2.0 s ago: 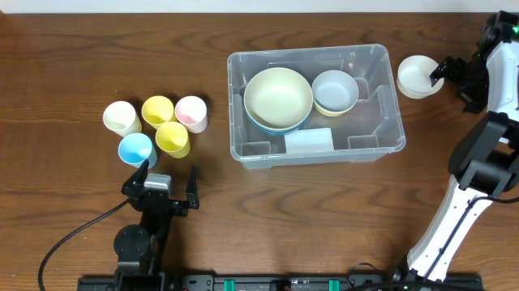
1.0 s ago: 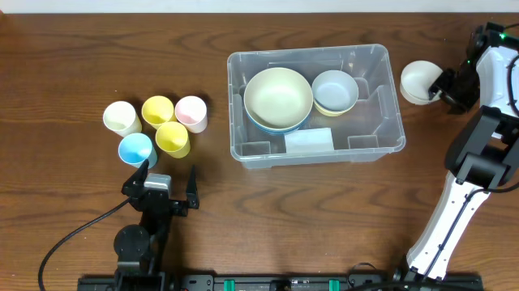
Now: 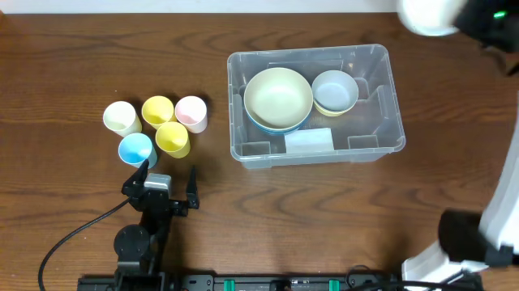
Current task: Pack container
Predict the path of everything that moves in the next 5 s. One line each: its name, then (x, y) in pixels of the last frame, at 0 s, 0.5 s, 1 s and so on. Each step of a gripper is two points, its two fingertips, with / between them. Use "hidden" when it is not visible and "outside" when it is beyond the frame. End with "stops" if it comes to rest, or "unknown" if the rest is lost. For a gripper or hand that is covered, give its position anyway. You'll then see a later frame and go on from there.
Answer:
small white bowl: (430, 8) (337, 65) (333, 83) (335, 89) stops
robot's left gripper: (149, 162)/(192, 167) (149, 162)/(192, 167) (149, 162)/(192, 167) (149, 162)/(192, 167) (149, 162)/(192, 167) (149, 162)/(192, 167) (149, 162)/(192, 167) (149, 160)/(192, 166) (155, 141)/(201, 157) (144, 110)/(189, 109) (99, 143)/(138, 117)
robot's right gripper: (457, 8)/(457, 8) (360, 75)/(360, 75) (355, 91)/(355, 91) (351, 89)/(357, 90) (345, 85)/(368, 91) (447, 8)/(496, 34) (471, 89)/(501, 122) (458, 99)/(485, 131) stops

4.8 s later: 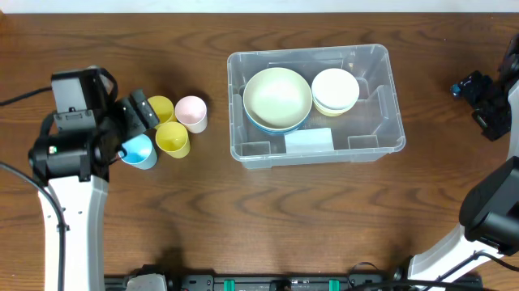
blue cup: (138, 151) (138, 151) (138, 151) (138, 151) (138, 151) (139, 152) (140, 160) (195, 133) (249, 107) (295, 88) (308, 102)
robot's left gripper: (104, 132)/(146, 110) (96, 161)/(128, 130) (114, 173)/(143, 145) (113, 178)/(142, 149) (110, 184)/(137, 154) (115, 191)/(142, 162) (126, 177)/(130, 172) (119, 170)/(119, 169) (162, 79)/(163, 79) (298, 87)/(299, 88) (318, 107)/(319, 108)

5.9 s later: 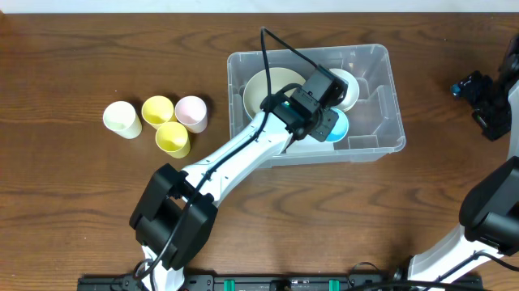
blue cup: (332, 125) (327, 128) (321, 135) stops
robot's left gripper: (320, 116)/(320, 116) (316, 118)/(317, 118) (310, 126)/(311, 127) (305, 128)/(309, 131) (303, 118)/(315, 126) (182, 71)/(227, 68) (141, 122)/(177, 103) (95, 136)/(125, 107) (98, 156)/(126, 128) (100, 156)/(127, 128) (99, 148)/(126, 120)

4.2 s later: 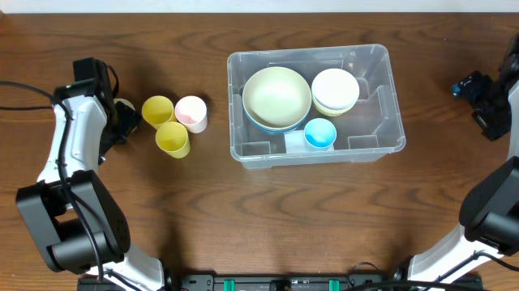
cream cup: (122, 117) (120, 115) (114, 113) (112, 113) (112, 113) (113, 114) (114, 117) (101, 104) (177, 77) (247, 93) (310, 120)
robot's left gripper: (100, 157)/(127, 129) (100, 153)/(127, 125) (97, 143)/(124, 115) (65, 155)/(89, 122) (71, 144)/(96, 114) (81, 138)/(109, 112) (94, 139)/(109, 125) (91, 119)/(91, 119) (151, 70)/(152, 69) (282, 101)/(283, 102) (296, 112)/(297, 112)

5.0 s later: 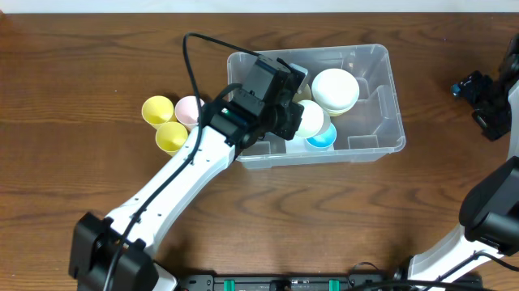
cream cup: (310, 120) (308, 122) (311, 120) (317, 127) (319, 133) stops
robot's left gripper: (296, 112)/(297, 112) (296, 115)/(297, 116) (298, 113)/(298, 113) (305, 120)/(306, 120) (297, 111)/(318, 122) (190, 87)/(233, 83) (131, 139)/(164, 112) (144, 160)/(175, 134) (151, 170)/(179, 145) (157, 170)/(179, 150) (167, 165)/(168, 164)

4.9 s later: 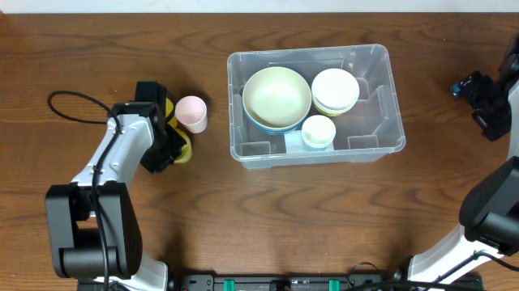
yellow cup: (174, 145) (169, 139) (218, 100) (232, 112) (247, 123) (255, 130) (254, 132) (252, 138) (252, 140) stops
robot's left gripper: (167, 162)/(169, 161) (161, 151)/(162, 150) (207, 99)/(208, 99) (249, 106)/(249, 106) (244, 123)/(245, 123) (243, 131)/(244, 131) (242, 131)/(243, 132) (238, 137)/(239, 137) (236, 132)/(246, 133) (176, 100)/(211, 95) (134, 119)/(163, 104)

